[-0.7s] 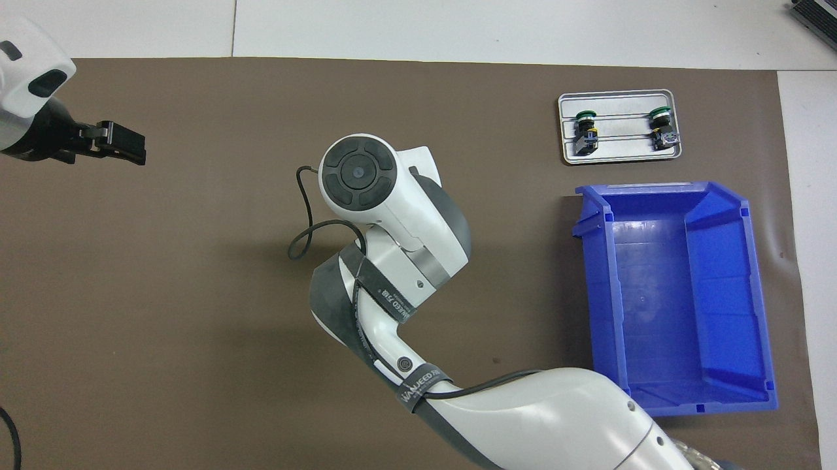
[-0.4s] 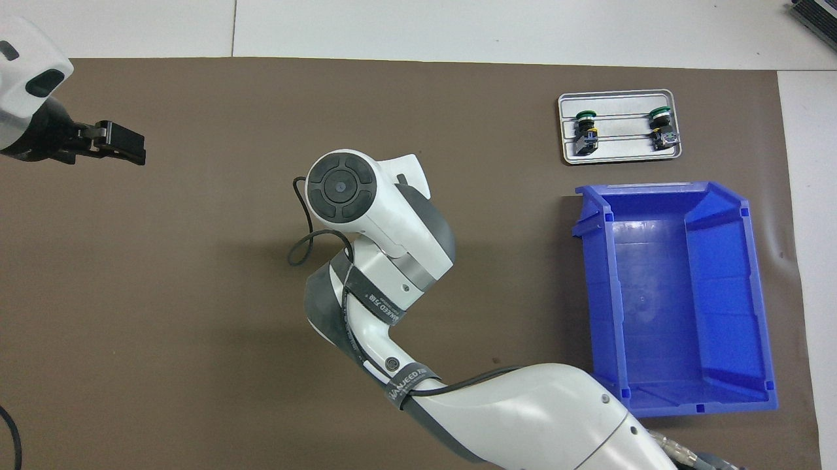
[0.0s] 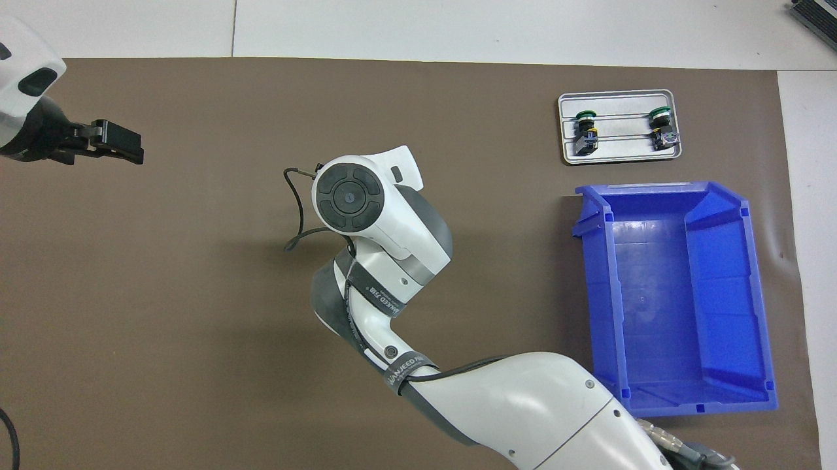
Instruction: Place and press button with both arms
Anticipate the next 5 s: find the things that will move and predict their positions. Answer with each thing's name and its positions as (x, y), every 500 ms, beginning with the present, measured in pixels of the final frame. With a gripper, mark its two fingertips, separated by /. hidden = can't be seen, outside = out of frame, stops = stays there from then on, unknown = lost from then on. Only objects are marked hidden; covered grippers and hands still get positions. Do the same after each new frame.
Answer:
robot's left gripper: (135, 155)/(69, 156) (138, 155)/(73, 156) (137, 157)/(72, 158) (136, 157)/(71, 158) (136, 157)/(71, 158) (135, 156)/(69, 158) (134, 156)/(68, 157) (134, 161)/(69, 162) (137, 181)/(71, 182) (125, 180)/(59, 183) (125, 180)/(59, 183)
robot's right gripper: (383, 194)/(345, 180) (387, 186)/(350, 174) (385, 193)/(351, 184) (378, 191)/(356, 186) (374, 187)/(353, 182) (431, 169)/(407, 161) (560, 187)/(534, 182) (651, 190)/(626, 195) (676, 199)/(657, 212) (662, 200)/(649, 215) (655, 204)/(644, 220)

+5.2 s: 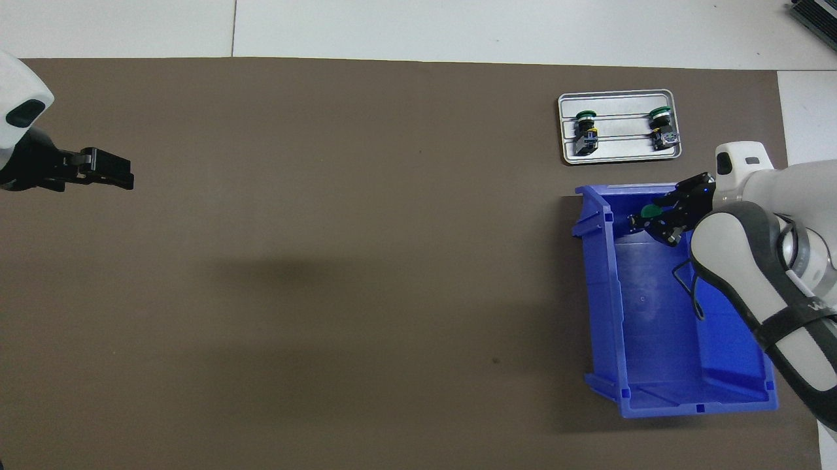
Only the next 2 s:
robot's right gripper: (656, 203)/(643, 221) (679, 192)/(645, 220) (715, 205)/(659, 212) (737, 193)/(672, 187) (750, 214)/(681, 207)

